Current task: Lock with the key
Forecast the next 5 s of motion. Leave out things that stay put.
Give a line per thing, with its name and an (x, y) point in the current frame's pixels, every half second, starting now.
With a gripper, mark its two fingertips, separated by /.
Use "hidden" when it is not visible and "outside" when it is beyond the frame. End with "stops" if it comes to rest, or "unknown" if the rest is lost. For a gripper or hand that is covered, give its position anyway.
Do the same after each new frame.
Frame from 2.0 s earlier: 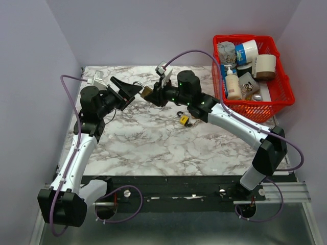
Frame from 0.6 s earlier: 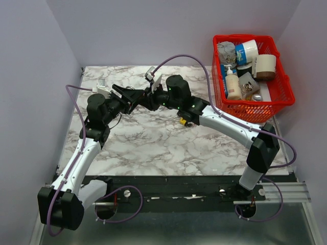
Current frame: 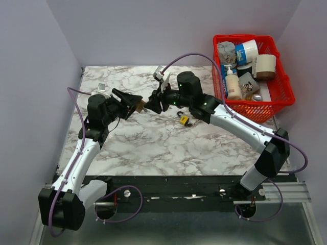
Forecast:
large brass padlock: (136, 104) (136, 104) (137, 105) (133, 105) (127, 106) (118, 123) (115, 127) stops
small silver key: (145, 110) (146, 109) (146, 110) (146, 113) (146, 116) (143, 117) (140, 118) (137, 119) (136, 120) (136, 120) (134, 124)
robot's left gripper: (137, 105)/(141, 97) (137, 106)/(141, 97) (138, 106)/(141, 97) (137, 107)/(141, 98) (128, 108)/(133, 99) (113, 126)/(125, 124) (110, 128)/(122, 128) (109, 131)/(121, 130) (109, 131)/(121, 129) (108, 130)/(123, 129) (98, 107)/(113, 102)
robot's right gripper: (144, 106)/(148, 99) (145, 113)/(147, 109) (145, 111)/(145, 110) (145, 111)/(145, 111) (148, 118)/(148, 118) (146, 117)/(146, 117) (141, 119)/(141, 119) (138, 121)/(138, 121) (138, 122)/(138, 122) (138, 121)/(138, 121) (135, 125)/(135, 125)

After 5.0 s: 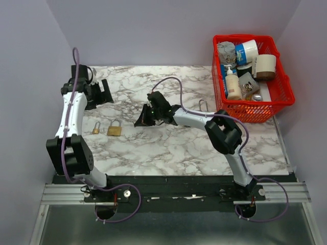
small silver key: (134, 124) (131, 129) (127, 134) stops
robot's left gripper: (98, 107)/(113, 101) (88, 107)/(103, 99) (87, 110)/(100, 101) (88, 111)/(100, 101) (89, 113)/(101, 103) (89, 114)/(101, 104) (84, 107)/(98, 98) (84, 95)/(100, 91) (89, 98)/(103, 93) stops
robot's right gripper: (135, 125)/(135, 125) (130, 132)/(130, 132) (129, 135)/(129, 135) (127, 136)/(127, 136) (125, 134)/(126, 136) (127, 132)/(130, 135) (137, 116)/(148, 113) (178, 117)/(190, 108) (191, 113)/(204, 111) (193, 114)/(206, 114) (193, 116)/(206, 116)

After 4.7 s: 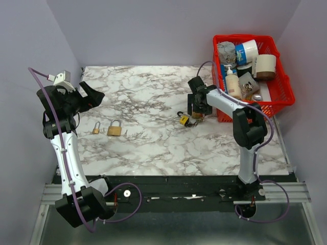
long-shackle brass padlock: (200, 110) (200, 110) (199, 109) (187, 108) (167, 120) (161, 138) (162, 139) (162, 138) (164, 136) (165, 134) (166, 132)
silver key on ring: (198, 121) (198, 121) (197, 120) (197, 119) hidden hidden (178, 146) hidden hidden hidden hidden
robot's left gripper: (89, 98)/(103, 93) (89, 98)/(103, 93) (90, 97)/(103, 92) (98, 98)/(111, 99) (133, 118)/(138, 135) (149, 129)/(150, 144) (153, 133)/(153, 141) (155, 138)/(155, 140) (154, 142)/(154, 142) (156, 138)/(156, 138) (158, 136)/(158, 136)
robot's right gripper: (193, 114)/(206, 115) (193, 115)/(205, 115) (193, 116)/(202, 116) (183, 112)/(191, 108) (174, 129)/(175, 122) (173, 146)/(171, 138) (172, 146)/(170, 138) (172, 146)/(170, 138) (171, 145)/(169, 133) (176, 137)/(175, 120) (175, 136)/(172, 122)

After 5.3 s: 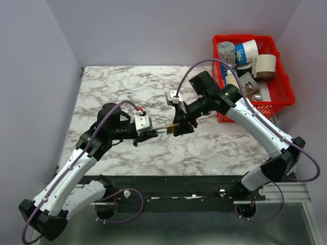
long-shackle brass padlock: (167, 130) (167, 131) (168, 131) (169, 131) (171, 133) (171, 133) (172, 134) (172, 135) (172, 135) (167, 137) (166, 136)
silver key on ring: (182, 134) hidden hidden (185, 134) hidden hidden hidden (189, 138) hidden hidden hidden
robot's left gripper: (159, 134)/(159, 134) (160, 135)/(160, 135) (163, 136)/(163, 136) (165, 137)/(165, 137) (168, 139)/(168, 139) (170, 140)/(170, 140) (171, 140)/(171, 140) (171, 141)/(171, 141) (171, 140)/(171, 140) (164, 142)/(164, 142) (163, 141)/(163, 141)
robot's right gripper: (174, 135)/(172, 128) (173, 134)/(173, 131) (174, 133)/(174, 130) (175, 134)/(175, 132) (177, 136)/(177, 133) (178, 137)/(178, 134) (177, 137)/(177, 134) (178, 139)/(178, 135) (177, 139)/(177, 135) (170, 141)/(170, 137) (169, 140)/(169, 136)

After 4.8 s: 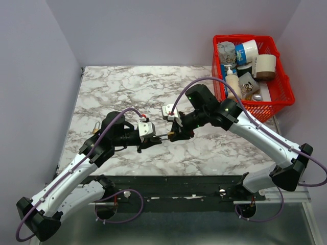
robot's left gripper: (163, 141)/(163, 141) (163, 139)/(163, 139) (160, 135)/(160, 135) (160, 137)/(160, 137) (157, 129)/(159, 138) (156, 129)/(157, 136) (157, 133)/(157, 133) (160, 131)/(160, 131) (163, 130)/(163, 130) (166, 130)/(166, 130) (168, 130)/(168, 130)
robot's right gripper: (170, 140)/(169, 136) (166, 139)/(165, 137) (169, 143)/(166, 130) (171, 137)/(170, 132) (173, 136)/(172, 133) (172, 136)/(172, 133) (173, 137)/(172, 134) (173, 136)/(173, 133) (173, 136)/(173, 133) (175, 137)/(175, 134) (175, 138)/(175, 135)

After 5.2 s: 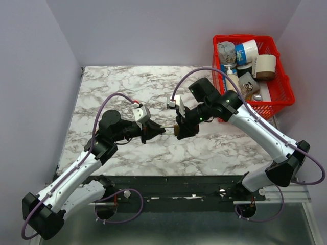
long-shackle brass padlock: (170, 131) (168, 116) (165, 100) (157, 100) (151, 100) (149, 99) (148, 101) (149, 103) stops
robot's left gripper: (167, 130)/(167, 130) (152, 113)/(157, 124) (141, 103)/(149, 103) (147, 98)/(151, 91) (147, 98)/(150, 91) (150, 98)/(152, 94) (148, 101)/(151, 96) stops
robot's right gripper: (176, 138)/(176, 135) (170, 130)/(170, 127) (166, 108)/(168, 106) (155, 107)/(157, 105) (152, 108)/(154, 106) (150, 108)/(152, 105) (149, 110)/(156, 102) (160, 115)/(164, 109) (160, 114)/(162, 112) (161, 113)/(161, 113) (163, 116)/(163, 116)

